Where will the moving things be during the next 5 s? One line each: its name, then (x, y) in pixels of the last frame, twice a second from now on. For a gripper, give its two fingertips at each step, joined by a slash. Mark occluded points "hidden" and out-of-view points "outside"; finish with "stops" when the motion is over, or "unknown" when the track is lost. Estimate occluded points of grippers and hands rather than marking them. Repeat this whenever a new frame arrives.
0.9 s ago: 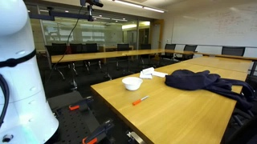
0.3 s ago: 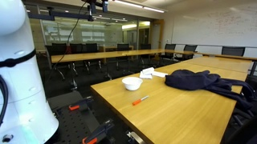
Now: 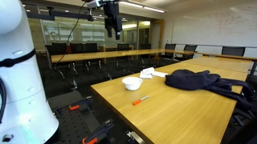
white bowl: (132, 83) (132, 83) (132, 83) (133, 83) (135, 82) (142, 82) (154, 90) (158, 95) (160, 97) (165, 98) (171, 99)
gripper: (118, 40)/(111, 37) (125, 69)/(120, 63) (129, 81)/(125, 73) (135, 88)/(133, 81) (138, 87)/(138, 85) (143, 86)/(143, 85) (154, 94)/(154, 93) (150, 105)/(151, 104) (153, 102)/(154, 101) (152, 108)/(152, 107) (165, 110)/(166, 108)

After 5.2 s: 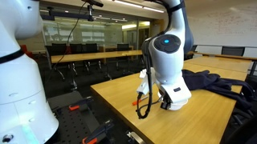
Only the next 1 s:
gripper: (168, 107)/(169, 106) (168, 104)/(169, 100) (157, 95)/(158, 84)

